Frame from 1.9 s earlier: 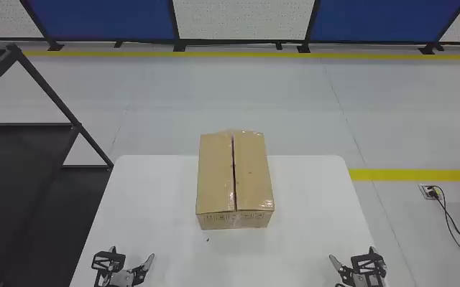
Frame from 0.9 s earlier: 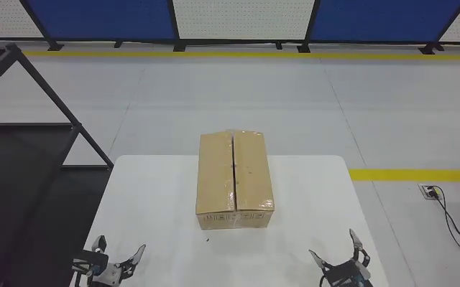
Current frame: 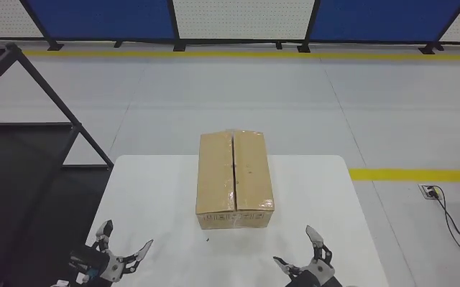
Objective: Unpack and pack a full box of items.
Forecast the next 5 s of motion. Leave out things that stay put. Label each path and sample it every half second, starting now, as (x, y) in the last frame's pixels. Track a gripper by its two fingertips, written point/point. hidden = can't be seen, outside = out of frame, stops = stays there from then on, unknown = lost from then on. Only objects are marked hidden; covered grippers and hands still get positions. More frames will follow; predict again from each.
brown cardboard box: (234, 182) (234, 182) (234, 182) (234, 182) (234, 182) (235, 182) (235, 184) (234, 189) (233, 195) (233, 197) (232, 202)
robot's left gripper: (105, 221)/(154, 243) (102, 197)/(155, 213) (104, 197)/(158, 214) (101, 195)/(155, 209) stops
robot's right gripper: (272, 261)/(310, 226) (247, 228)/(276, 197) (246, 227)/(270, 197) (241, 214)/(263, 187) (244, 209)/(261, 185) (253, 196)/(254, 194) (255, 195)/(255, 195) (260, 199)/(260, 198) (266, 204)/(266, 204) (267, 206)/(268, 206) (267, 208)/(267, 208)

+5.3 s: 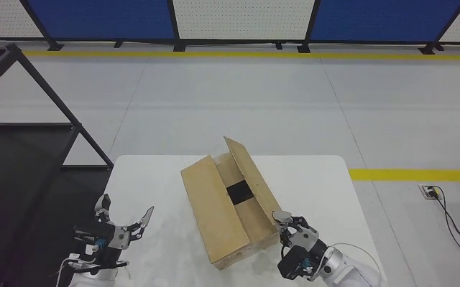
brown cardboard box: (231, 206) (228, 217) (229, 216) (230, 216) (230, 216) (230, 216) (230, 217) (230, 217) (230, 218) stops
robot's left gripper: (101, 195)/(155, 209) (101, 195)/(155, 209) (101, 195)/(155, 209) (87, 188)/(140, 200) (90, 177)/(141, 193) (122, 157)/(161, 183) (145, 154)/(174, 183) (155, 159)/(182, 190) (154, 163)/(182, 194) (155, 168)/(183, 199) (156, 172)/(185, 204)
robot's right gripper: (270, 213)/(270, 213) (274, 218)/(274, 218) (268, 227)/(280, 199) (282, 251)/(311, 207) (289, 258)/(321, 218) (288, 269)/(315, 227) (291, 280)/(316, 239) (286, 263)/(306, 224) (275, 245)/(292, 209) (274, 230)/(295, 196) (289, 229)/(314, 198)

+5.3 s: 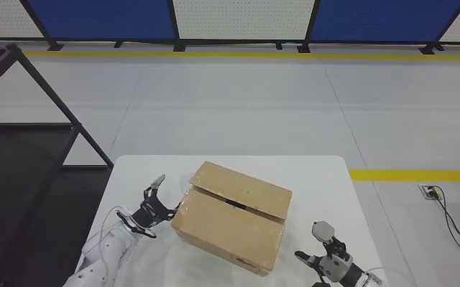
robot's left gripper: (161, 173)/(189, 205) (169, 174)/(196, 207) (156, 174)/(188, 204) (138, 178)/(175, 205) (118, 177)/(160, 199) (112, 180)/(154, 197) (145, 173)/(178, 198) (168, 169)/(196, 196) (154, 165)/(189, 185) (129, 167)/(171, 175) (110, 172)/(155, 174)
robot's right gripper: (295, 256)/(316, 222) (294, 285)/(309, 248) outside/(289, 250) (273, 275)/(290, 235) (279, 257)/(298, 219) (274, 264)/(290, 226) (278, 259)/(299, 223) (284, 261)/(308, 225) (283, 262)/(305, 226) (280, 261)/(300, 225) (278, 260)/(297, 223)

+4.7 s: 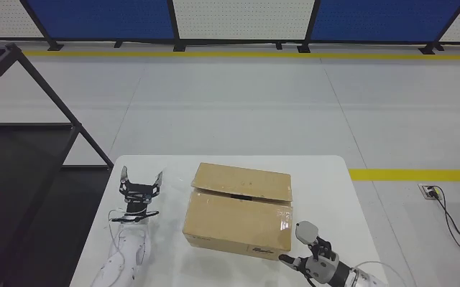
robot's left gripper: (119, 167)/(164, 173) (101, 178)/(148, 177) (80, 191)/(132, 183) (79, 203)/(130, 193) (73, 215)/(122, 204) (51, 228)/(103, 212) (48, 205)/(106, 202) (68, 175)/(125, 191) (69, 175)/(125, 190) (69, 175)/(125, 190) (95, 175)/(141, 207)
robot's right gripper: (279, 261)/(299, 224) (277, 261)/(295, 224) (272, 261)/(288, 224) (271, 260)/(286, 223) (273, 257)/(289, 220) (271, 254)/(286, 216) (270, 253)/(287, 216) (280, 266)/(292, 228) (284, 253)/(297, 217) (285, 250)/(300, 214) (289, 239)/(315, 200)

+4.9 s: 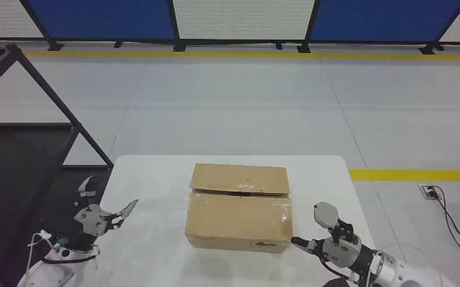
robot's left gripper: (89, 175)/(139, 202) (118, 175)/(156, 218) (120, 173)/(159, 216) (124, 165)/(155, 212) (130, 166)/(159, 213) (127, 163)/(159, 210) (127, 161)/(155, 206) (128, 163)/(157, 207) (135, 165)/(161, 205) (133, 163)/(159, 201) (133, 163)/(159, 201)
robot's right gripper: (291, 244)/(317, 206) (292, 226)/(316, 183) (289, 220)/(316, 173) (295, 204)/(323, 159) (292, 224)/(309, 176) (294, 222)/(307, 177) (307, 197)/(304, 179) (308, 196)/(301, 183) (301, 196)/(297, 194) (296, 205)/(290, 202) (299, 218)/(282, 208)

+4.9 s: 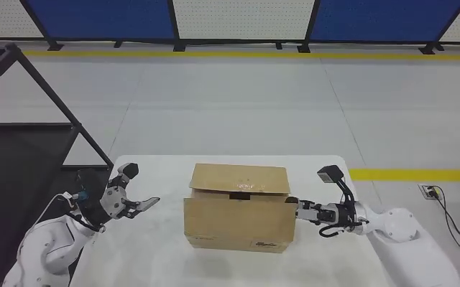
brown cardboard box: (239, 208) (239, 214) (239, 221) stops
robot's left gripper: (133, 163)/(159, 201) (133, 163)/(159, 201) (133, 163)/(159, 201) (133, 163)/(159, 201) (133, 163)/(159, 201) (133, 163)/(159, 201) (133, 163)/(159, 201) (133, 163)/(160, 202) (120, 159)/(149, 197) (127, 160)/(155, 198) (118, 162)/(147, 198)
robot's right gripper: (298, 213)/(284, 206) (288, 267)/(274, 239) outside/(278, 256) outside/(281, 266) outside/(281, 263) outside/(273, 266) (307, 247)/(284, 218) (310, 213)/(289, 200) (302, 169)/(293, 187) (293, 172)/(283, 193) (283, 156)/(272, 171)

